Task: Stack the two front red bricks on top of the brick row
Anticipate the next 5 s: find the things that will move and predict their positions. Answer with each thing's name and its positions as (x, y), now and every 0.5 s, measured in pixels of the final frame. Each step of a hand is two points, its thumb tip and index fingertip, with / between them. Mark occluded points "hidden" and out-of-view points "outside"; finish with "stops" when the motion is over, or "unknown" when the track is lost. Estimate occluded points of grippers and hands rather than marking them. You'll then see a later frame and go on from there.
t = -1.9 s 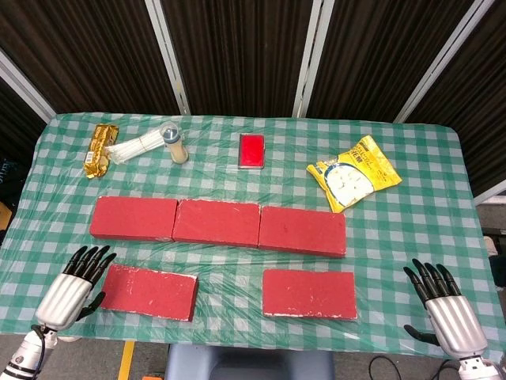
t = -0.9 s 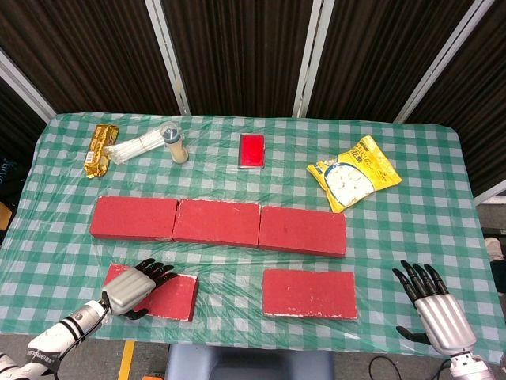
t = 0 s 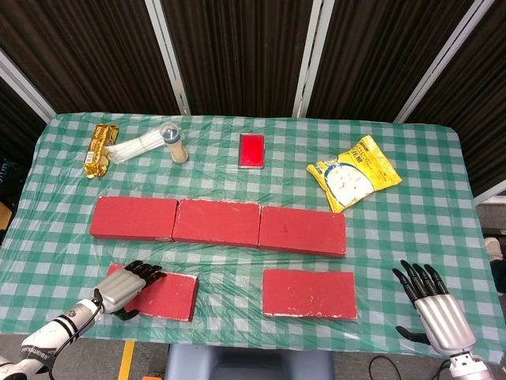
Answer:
red brick: (149, 293) (149, 293) (150, 293) (150, 293) (150, 293) (150, 292) (150, 291) (150, 291) (150, 291) (152, 281) (160, 258)
left robot hand: (138, 311)/(167, 275) (138, 313)/(167, 275) (139, 313)/(168, 275) (139, 314)/(168, 275) (139, 314)/(168, 275) (139, 313)/(168, 273) (140, 312)/(169, 272) (141, 312)/(169, 272) (140, 313)/(168, 272) (143, 304)/(168, 260) (151, 281)/(173, 236)

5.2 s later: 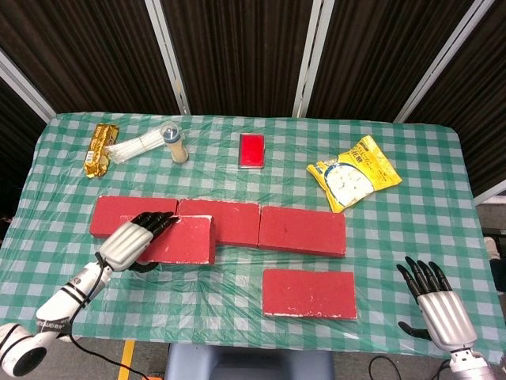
red brick: (166, 240) (174, 214) (180, 216) (180, 218) (180, 217) stops
left robot hand: (158, 263)/(179, 218) (169, 235)/(190, 194) (173, 236)/(195, 196) (173, 237)/(195, 199) (173, 236)/(195, 197) (171, 236)/(193, 198) (169, 238)/(192, 199) (169, 236)/(191, 196) (168, 235)/(190, 198) (170, 237)/(191, 201) (157, 246)/(178, 207)
right robot hand: (399, 323)/(397, 265) (402, 316)/(403, 259) (402, 314)/(404, 257) (403, 314)/(404, 257) (403, 314)/(405, 257) (403, 314)/(405, 257) (403, 314)/(406, 257) (404, 314)/(406, 257) (404, 314)/(406, 257) (403, 315)/(405, 258) (395, 317)/(393, 260)

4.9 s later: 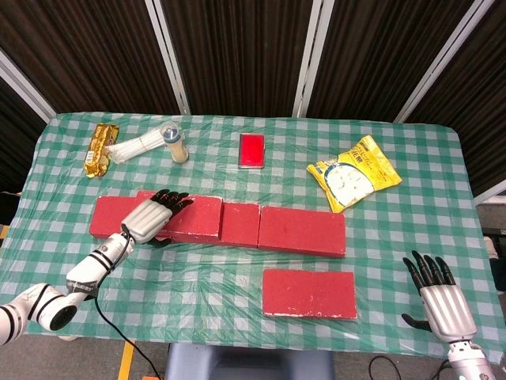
red brick: (309, 294) (309, 294) (309, 294) (309, 294) (309, 293) (309, 291) (302, 258) (285, 214) (283, 219) (278, 218) (273, 221)
left robot hand: (171, 240)/(193, 202) (120, 263)/(135, 222) (102, 270)/(111, 229) (103, 269)/(112, 228) (103, 268)/(112, 227) (103, 268)/(111, 226) (100, 265)/(108, 225) stops
right robot hand: (402, 315)/(403, 258) (373, 322)/(365, 267) (336, 326)/(325, 271) (320, 321)/(310, 267) (314, 318)/(306, 267) (314, 316)/(308, 265) (310, 286)/(305, 232) (293, 238)/(285, 188) (289, 241)/(281, 196) (284, 241)/(277, 195) (278, 243)/(271, 197)

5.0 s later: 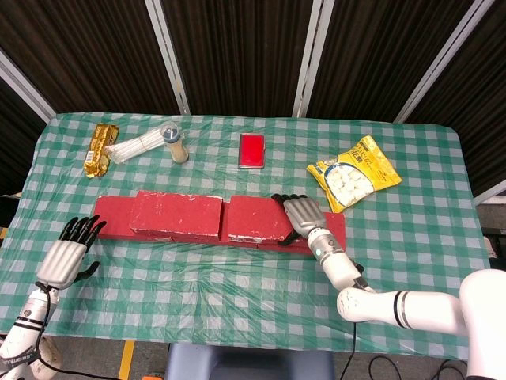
red brick: (273, 221) (268, 222) (267, 224) (265, 222) (265, 222) (266, 222) (266, 222) (265, 222) (262, 222) stops
left robot hand: (98, 262)/(106, 222) (97, 262)/(105, 222) (99, 263)/(106, 222) (97, 263)/(105, 222) (97, 262)/(104, 222) (97, 263)/(105, 222) (100, 263)/(109, 224) (100, 263)/(108, 224) (98, 263)/(106, 223) (94, 265)/(102, 225) (89, 266)/(96, 227)
right robot hand: (278, 243)/(271, 197) (274, 244)/(267, 199) (272, 246)/(266, 196) (269, 245)/(264, 195) (273, 245)/(266, 195) (289, 242)/(282, 188) (329, 255)/(320, 212) (327, 263)/(316, 220) (323, 265)/(312, 218) (362, 278)/(356, 224) (411, 294)/(416, 238)

